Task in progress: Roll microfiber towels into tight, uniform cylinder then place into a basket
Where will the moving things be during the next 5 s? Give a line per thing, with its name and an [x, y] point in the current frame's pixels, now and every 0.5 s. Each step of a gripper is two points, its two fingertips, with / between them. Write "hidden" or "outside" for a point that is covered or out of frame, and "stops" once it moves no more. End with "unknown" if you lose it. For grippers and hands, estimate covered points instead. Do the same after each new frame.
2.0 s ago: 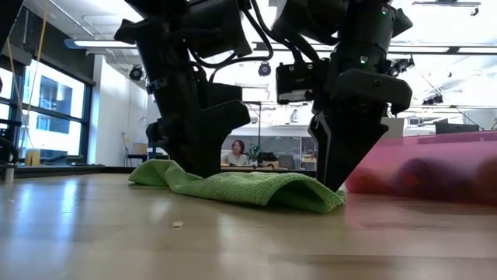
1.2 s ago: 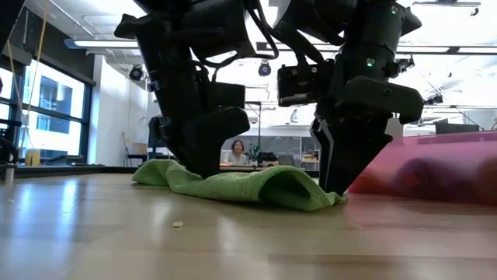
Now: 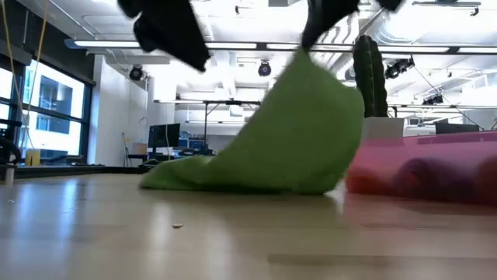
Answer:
green microfiber towel: [280, 144] [311, 73] [310, 93] [298, 117] [288, 118] [294, 130] [294, 131] [291, 129] [291, 131] [291, 129] [288, 132]
robot's left gripper: [206, 57]/[210, 44] [216, 35]/[220, 19] [217, 35]/[221, 20] outside outside outside outside outside outside outside outside
robot's right gripper: [305, 55]/[305, 55] outside outside outside outside outside outside outside outside outside outside

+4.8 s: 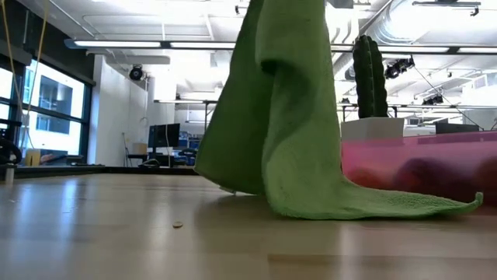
green microfiber towel: [285, 132] [294, 131] [293, 128] [314, 121] [331, 117] [294, 128] [292, 132] [291, 133] [284, 121] [225, 104] [194, 110]
robot's left gripper: outside outside outside outside outside outside outside outside outside [153, 14]/[153, 14] [144, 35]/[144, 35]
robot's right gripper: outside outside outside outside outside outside outside outside outside outside [250, 18]/[250, 18]

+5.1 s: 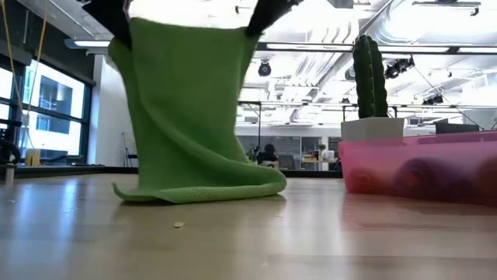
green microfiber towel: [190, 113] [187, 110] [181, 115] [184, 102] [194, 94] [193, 110] [189, 131] [185, 152] [189, 162] [188, 169] [194, 166]
robot's left gripper: [140, 37]/[140, 37] [142, 43]/[142, 43] [129, 62]/[129, 62] [149, 20]/[149, 20] outside [124, 58]/[124, 58] [43, 97]/[43, 97] [122, 101]/[122, 101] [150, 115]/[150, 115] [159, 134]/[159, 134] [164, 132]/[164, 132]
robot's right gripper: [250, 36]/[250, 36] [251, 45]/[251, 45] [251, 68]/[251, 68] [250, 30]/[250, 30] [262, 8]/[262, 8] [264, 59]/[264, 59] [284, 102]/[284, 102] [279, 124]/[279, 124] [283, 145]/[283, 145] [281, 155]/[281, 155] [282, 158]/[282, 158]

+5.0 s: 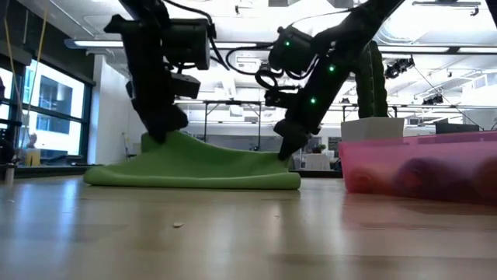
green microfiber towel: [194, 166] [193, 169] [193, 169] [185, 172] [185, 176] [187, 179] [187, 179] [192, 180] [211, 182] [234, 183] [245, 184]
robot's left gripper: [164, 132]/[164, 132] [160, 139]/[160, 139] [161, 138]/[161, 138] [160, 142]/[160, 142] [154, 155]/[154, 156] [157, 134]/[161, 144] [155, 151]/[160, 159] [152, 167]/[159, 174] [192, 174]/[206, 172] [207, 142]/[210, 141] [173, 170]/[172, 170]
robot's right gripper: [282, 158]/[282, 158] [270, 155]/[270, 155] [271, 157]/[272, 155] [264, 162]/[268, 160] [264, 179]/[267, 175] [265, 178]/[268, 174] [265, 175]/[268, 177] [273, 183]/[276, 181] [265, 165]/[268, 161] [289, 172]/[295, 171] [295, 174]/[300, 172]

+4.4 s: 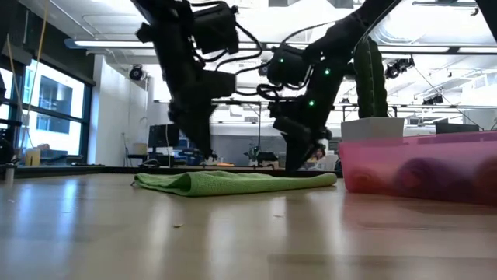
green microfiber towel: [231, 183] [243, 184] [255, 184] [264, 185] [262, 186] [254, 186] [227, 186] [223, 187] stops
robot's left gripper: [209, 142]/[214, 141] [180, 166]/[179, 166] [171, 173]/[180, 170] [211, 154]/[218, 150] [220, 152]/[222, 154] [194, 174]/[196, 177] [161, 171]/[161, 175] [157, 151]/[140, 148] [144, 148]/[108, 148] [147, 177]/[112, 190] [143, 184]/[114, 193]
robot's right gripper: [288, 171]/[293, 170] [295, 175]/[300, 173] [288, 180]/[292, 177] [273, 166]/[276, 163] [304, 174]/[305, 171] [283, 178]/[286, 176] [271, 165]/[274, 163] [308, 161]/[299, 161] [314, 163]/[298, 156] [321, 181]/[302, 169] [314, 195]/[297, 182]

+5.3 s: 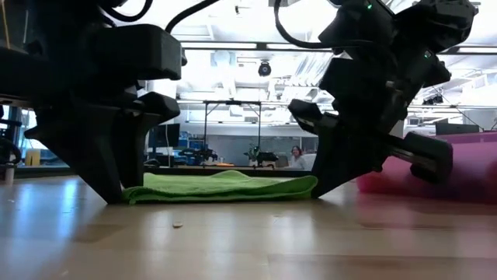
green microfiber towel: [221, 188] [212, 188] [206, 188] [204, 188] [196, 186] [188, 184] [172, 176] [153, 180] [145, 184] stops
robot's left gripper: [142, 185]/[126, 190] [137, 181]/[136, 181] [126, 177]/[118, 177] [137, 165]/[115, 167] [151, 178]/[130, 186] [139, 181]/[138, 182] [115, 164]/[115, 164] [90, 162]/[91, 162] [80, 177]/[81, 177] [73, 183]/[74, 183] [72, 184]/[73, 184]
robot's right gripper: [310, 194]/[308, 192] [299, 185]/[299, 185] [297, 184]/[297, 184] [297, 184]/[297, 184] [297, 184]/[297, 184] [291, 180]/[291, 180] [262, 146]/[262, 146] [255, 187]/[255, 187] [247, 190]/[248, 191] [258, 134]/[253, 135] [237, 168]/[229, 161]

